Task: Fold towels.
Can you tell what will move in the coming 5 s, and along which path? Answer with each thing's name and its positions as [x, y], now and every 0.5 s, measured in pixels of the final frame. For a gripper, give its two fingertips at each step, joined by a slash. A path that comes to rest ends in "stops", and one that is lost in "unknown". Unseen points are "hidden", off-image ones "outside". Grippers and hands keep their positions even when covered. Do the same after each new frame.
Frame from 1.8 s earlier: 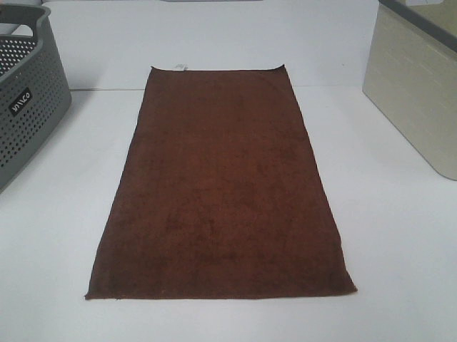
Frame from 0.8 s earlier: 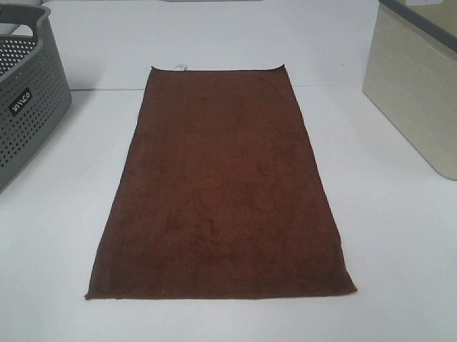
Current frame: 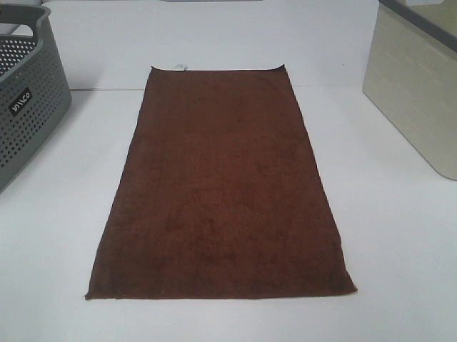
brown towel: [220, 194] [220, 194] [220, 194] [220, 194] [220, 194] [220, 194] [220, 194] [220, 194] [219, 194] [219, 197] [219, 212]
left gripper: outside outside outside outside outside [26, 217]/[0, 234] [67, 240]/[37, 257] [100, 255]/[75, 269] [114, 256]/[99, 265] [121, 262]/[116, 267] [102, 290]/[98, 296]
right gripper: outside outside outside outside outside [442, 231]/[456, 246] [390, 236]/[426, 251] [346, 242]/[384, 255] [325, 249]/[345, 257] [311, 260]/[317, 265] [327, 290]/[332, 295]

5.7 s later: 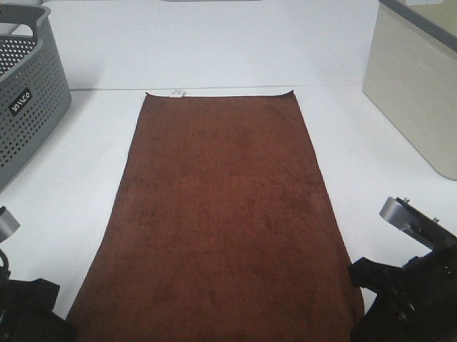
brown towel: [220, 234] [220, 228] [224, 176] [225, 155] [226, 139] [224, 140] [224, 145] stops
left gripper: [76, 331]/[72, 338] [84, 305]/[80, 312] [107, 185]/[103, 190] [129, 129]/[125, 133] [146, 87]/[142, 92] [153, 87]/[147, 92] [163, 87]/[127, 98] [167, 105]/[129, 116] [152, 136]/[109, 149] [152, 149]/[120, 159] [156, 156]/[142, 161]
right gripper: [351, 333]/[356, 339] [344, 301]/[348, 308] [319, 152]/[323, 157] [306, 108]/[311, 112] [295, 78]/[300, 81] [289, 86]/[296, 90] [276, 91]/[316, 100] [282, 98]/[326, 111] [297, 134]/[344, 149] [301, 150]/[335, 161] [301, 160]/[316, 164]

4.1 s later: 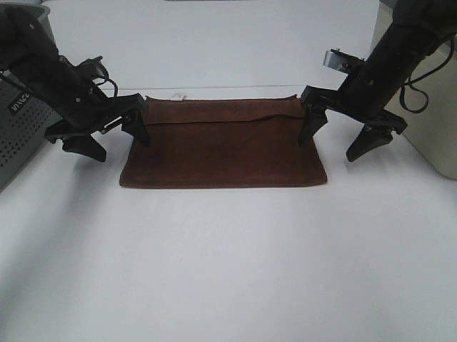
brown towel: [224, 145] [224, 145] [225, 145] [222, 151] [219, 177] [221, 184] [219, 165] [216, 160] [213, 155] [213, 155] [209, 155]
left gripper: [149, 144]/[104, 158] [153, 151]/[126, 160] [157, 158]/[148, 161] [145, 170]/[141, 171] [128, 199]/[123, 200] [126, 197]/[121, 199] [135, 157]/[123, 160] [142, 147]/[113, 155] [149, 137]/[104, 150] [149, 142]/[108, 155] [136, 148]/[130, 149]
right gripper: [301, 143]/[349, 159] [301, 153]/[330, 162] [301, 162]/[311, 165] [307, 174]/[312, 175] [322, 206]/[327, 207] [325, 199]/[330, 200] [313, 155]/[325, 159] [301, 147]/[328, 156] [288, 140]/[331, 154] stops

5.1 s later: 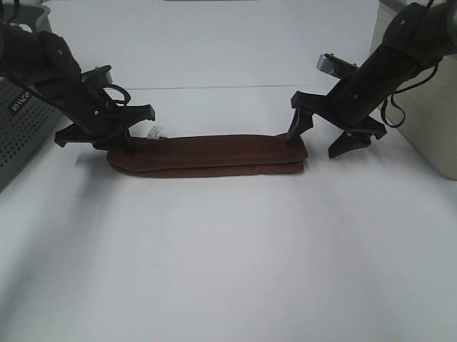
brown towel: [208, 155] [162, 140] [191, 140] [212, 149] [216, 152] [216, 152] [218, 153] stops
left gripper: [134, 148]/[129, 149] [101, 91]/[96, 92] [176, 85]/[170, 85] [243, 96]/[215, 109] [242, 63]/[203, 77] [180, 61]/[139, 74] [164, 65]/[122, 78] [157, 65]/[115, 76] [117, 32]/[67, 31] [46, 29]/[18, 23] outside
right gripper: [288, 140]/[331, 154] [288, 136]/[332, 149] [292, 114]/[337, 129] [293, 116]/[338, 131] [263, 84]/[301, 113] [199, 88]/[231, 122] [212, 110]/[247, 139] [249, 127]/[288, 148] [301, 99]/[354, 111] [366, 81]/[424, 89] outside

